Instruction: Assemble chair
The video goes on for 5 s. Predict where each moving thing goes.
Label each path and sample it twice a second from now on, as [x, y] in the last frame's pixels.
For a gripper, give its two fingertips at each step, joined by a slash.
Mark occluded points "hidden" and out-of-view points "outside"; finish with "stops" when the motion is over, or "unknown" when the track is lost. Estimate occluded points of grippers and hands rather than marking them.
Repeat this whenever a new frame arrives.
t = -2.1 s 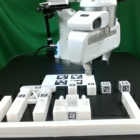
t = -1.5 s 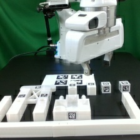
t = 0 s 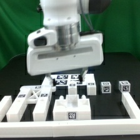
white chair seat: [72, 108] [72, 108] [76, 108] [83, 107] [85, 106] [93, 107] [109, 110] [112, 114] [113, 114] stops
gripper: [55, 87]/[78, 83] [52, 103]/[75, 99] [54, 105]/[77, 102] [64, 103]/[67, 103] [65, 103]/[66, 103] [72, 103]/[73, 103] [88, 106]/[89, 106] [92, 111]/[93, 111] [93, 111]/[94, 111] [83, 112]/[104, 110] [81, 112]/[106, 110]

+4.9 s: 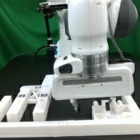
white chair leg: hidden hidden hidden [91, 87] [91, 87] [92, 87] [93, 87] [93, 86] [98, 82] [108, 73] [117, 70]
gripper: [81, 112]/[106, 110] [80, 98]/[104, 96] [83, 87]/[106, 85] [83, 84]/[104, 83] [83, 85]/[103, 85] [84, 88]/[104, 88] [88, 88]/[100, 88] [90, 88]/[98, 88] [94, 75]/[104, 74] [99, 73]/[109, 72] [112, 62]/[123, 60]

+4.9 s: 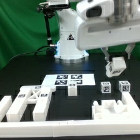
white chair leg: [116, 67] [120, 81] [129, 88] [127, 96] [129, 98] [129, 101] [127, 102] [127, 102] [127, 102] [127, 102] [126, 102]
gripper: [112, 61]/[123, 59] [115, 70]/[126, 68] [122, 74]/[134, 72] [121, 83]/[132, 81] [123, 86]/[135, 84] [123, 89]/[134, 88] [117, 90]/[139, 87] [115, 91]/outside [116, 94]/outside [112, 93]/[139, 89] [117, 96]/[135, 95]

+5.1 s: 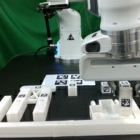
white chair leg: [126, 102] [128, 103] [128, 103] [128, 103] [129, 104] [131, 104] [129, 104] [129, 104] [128, 105] [128, 105] [130, 104]
gripper: [117, 95]/[135, 95] [122, 95]/[133, 98] [122, 94]/[130, 98] [118, 94]/outside [118, 97]/outside [123, 98]/[139, 97] [125, 98]/[137, 100] [128, 97]/[139, 102] [118, 97]/outside [117, 100]/outside [120, 101]/outside

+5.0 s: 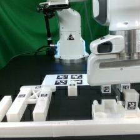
white chair seat: [114, 113] [114, 114] [114, 114] [114, 114] [114, 114] [114, 113] [114, 113] [113, 112] [111, 111] [111, 112] [111, 112]
white chair leg: [130, 104] [128, 105] [128, 105] [128, 105] [128, 105] [128, 105] [128, 105] [129, 105] [127, 104] [125, 105] [125, 105]
gripper: [120, 101]/outside [123, 100]/[135, 101] [125, 99]/[132, 103] [116, 98]/outside [115, 100]/outside [119, 100]/[139, 99] [126, 97]/[137, 100] [136, 98]/[139, 103] [137, 98]/[139, 104] [131, 86]/[139, 94] [131, 85]/outside

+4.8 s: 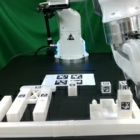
white chair leg: [73, 88] [73, 88] [73, 88] [73, 88] [73, 88] [73, 88] [73, 88] [73, 88] [73, 88] [73, 88] [74, 84]
gripper: [132, 87]/outside [118, 78]/[133, 83] [113, 77]/[136, 79] [90, 84]/[114, 82] [76, 91]/[99, 87] [62, 88]/[83, 85] [59, 85]/[79, 83] [64, 86]/[84, 84] [63, 89]/[82, 88] [68, 89]/[77, 89] [69, 89]/[77, 88]

